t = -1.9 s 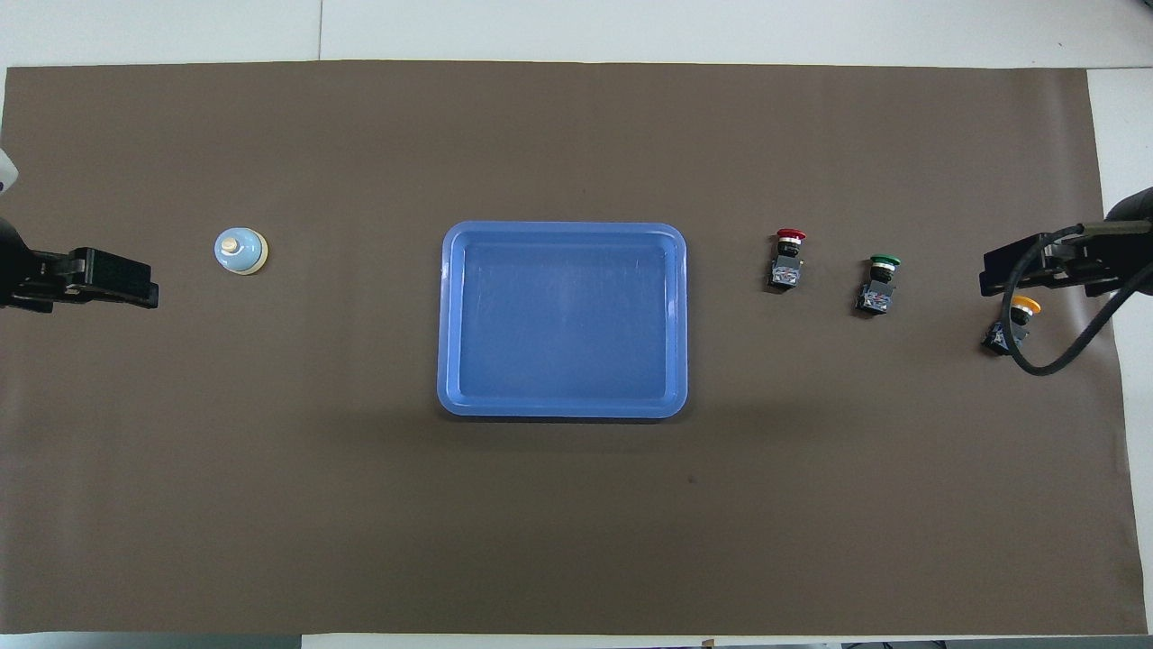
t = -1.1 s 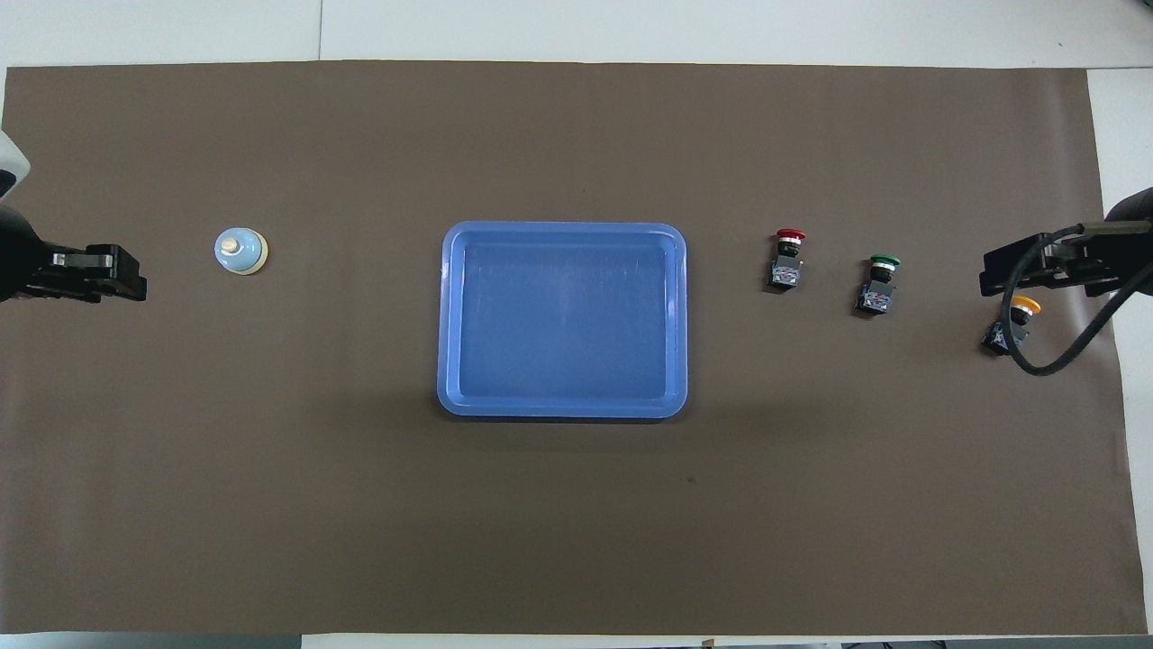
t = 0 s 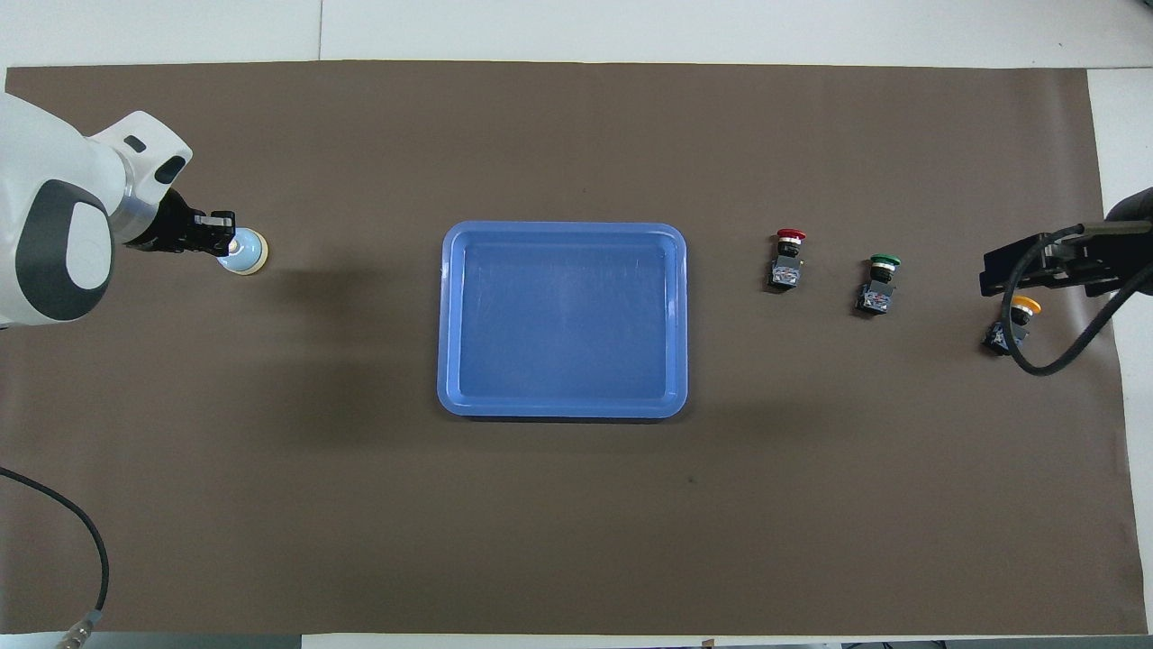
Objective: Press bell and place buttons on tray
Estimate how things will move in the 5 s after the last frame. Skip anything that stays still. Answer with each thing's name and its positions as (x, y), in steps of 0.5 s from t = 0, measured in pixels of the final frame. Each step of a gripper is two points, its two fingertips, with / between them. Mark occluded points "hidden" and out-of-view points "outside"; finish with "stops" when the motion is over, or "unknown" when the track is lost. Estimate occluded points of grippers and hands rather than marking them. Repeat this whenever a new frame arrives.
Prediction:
left gripper: (229, 243)/(227, 252) (241, 252)/(239, 261) (236, 244)/(234, 253) (233, 239)/(229, 248) (234, 237)/(230, 246) (209, 235)/(207, 244) (151, 263)/(150, 274) (151, 287)/(151, 299) (162, 303)/(162, 316) stops

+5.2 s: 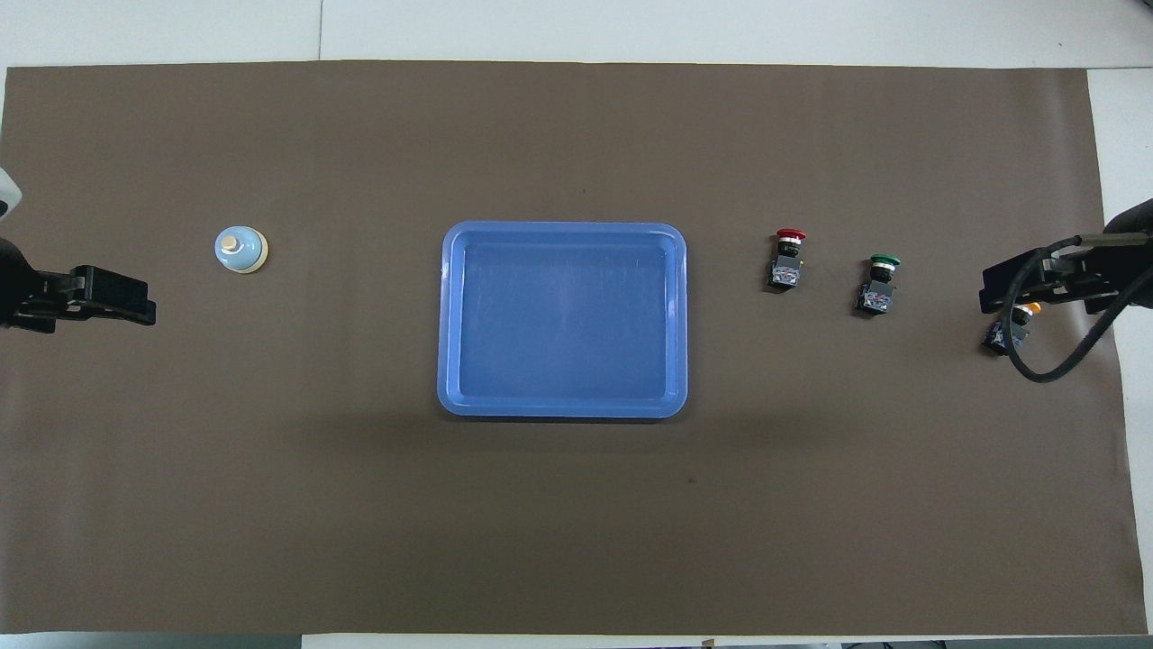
right gripper: (980, 294)/(982, 308) (946, 281)/(949, 297) (835, 262)/(848, 281) (767, 264)/(801, 275) (768, 266)/(805, 271) (771, 265)/(803, 270) (774, 264)/(801, 268) (757, 260)/(780, 264) (688, 270)/(711, 274) (625, 308)/(649, 312) (630, 324)/(654, 328)

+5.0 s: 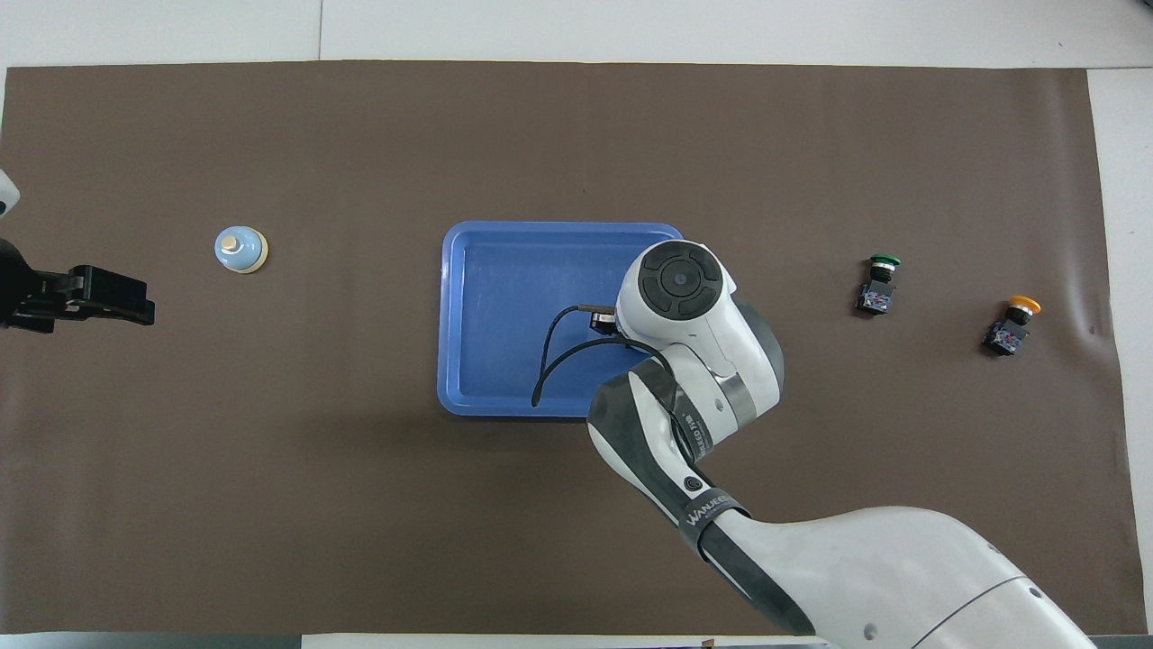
right gripper: (631, 324)/(654, 328) (629, 320)/(663, 324) (679, 263)/(714, 272) (829, 261)/(860, 276) (880, 289)/(911, 306) (871, 311)/(903, 323) (861, 310)/(895, 321) (860, 305)/(894, 316) (861, 297)/(895, 308) (862, 288)/(894, 297) (850, 285)/(874, 292)

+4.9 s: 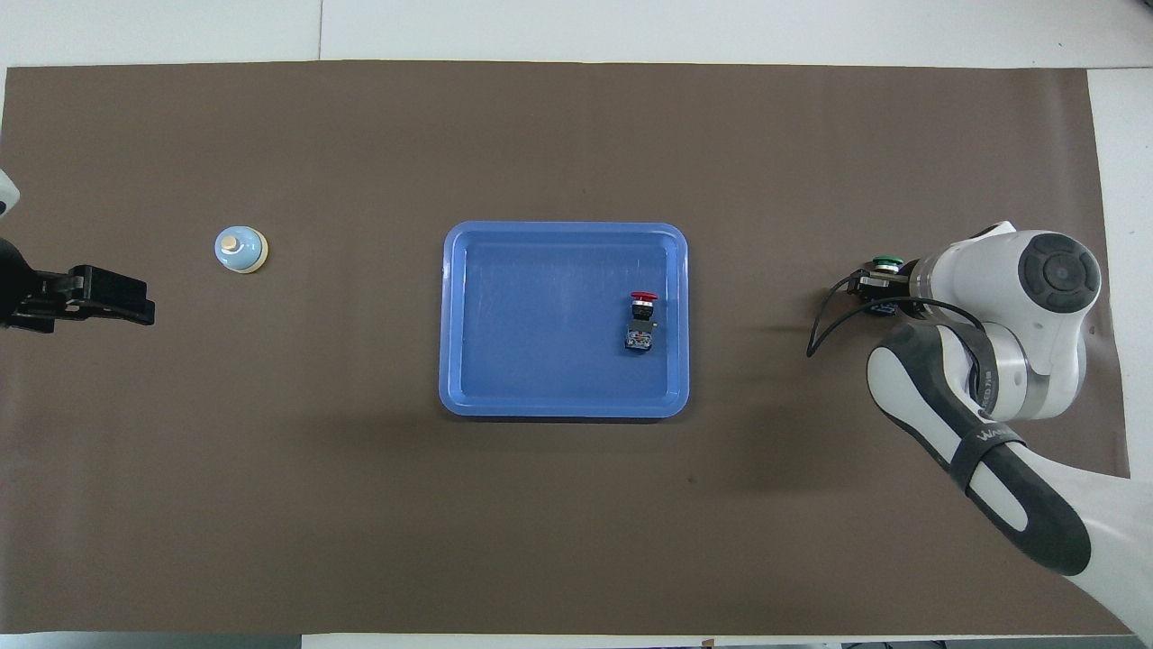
green push button: (883, 287) hidden hidden hidden hidden (580, 321) stops
right gripper: (870, 288)/(894, 296) (768, 269)/(792, 275) (599, 292)/(623, 298) (561, 313)/(584, 318) (567, 324)/(591, 328) (584, 296)/(618, 303) (710, 246)/(740, 257) (928, 206)/(950, 223) (1021, 261)/(1044, 280) (1005, 315)/(1034, 335) (998, 322)/(1027, 336)

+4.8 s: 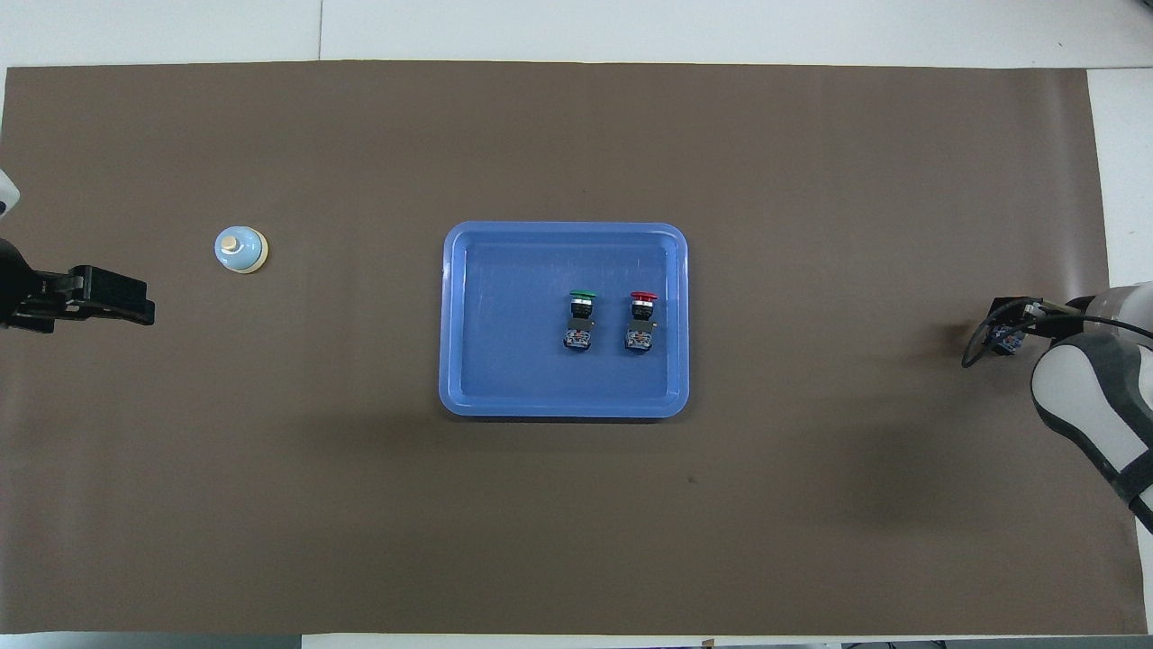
yellow push button: (1012, 326) (1012, 326) (1006, 318) (945, 280) hidden hidden hidden hidden hidden (519, 337) (519, 337)
right gripper: (998, 321)/(1029, 337) (998, 322)/(1023, 335) (993, 319)/(1017, 329) (931, 283)/(955, 292) (767, 277)/(790, 285) (600, 301)/(623, 308) (506, 317)/(529, 325) (504, 337)/(528, 345) (523, 319)/(555, 328) (648, 225)/(676, 239) (795, 229)/(807, 249)

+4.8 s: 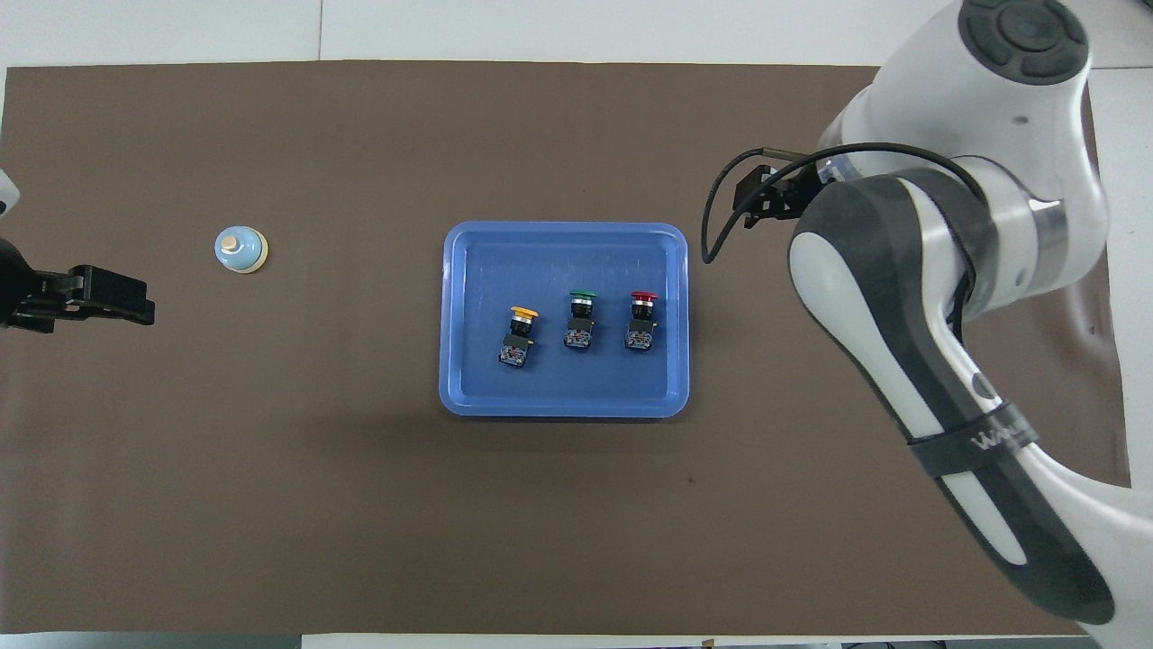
left gripper: (155, 306)/(153, 319) (161, 279)/(159, 292) (173, 251)/(171, 263) (210, 220)/(208, 231) (211, 216)/(207, 225) (223, 223)/(220, 232) (235, 230)/(231, 239) (206, 221)/(203, 231) (152, 232)/(151, 244) (105, 276)/(105, 290) (121, 293)/(120, 308)
right gripper: (742, 202)/(757, 222) (858, 261)/(866, 280) (959, 312)/(962, 330) (970, 315)/(972, 332) stops

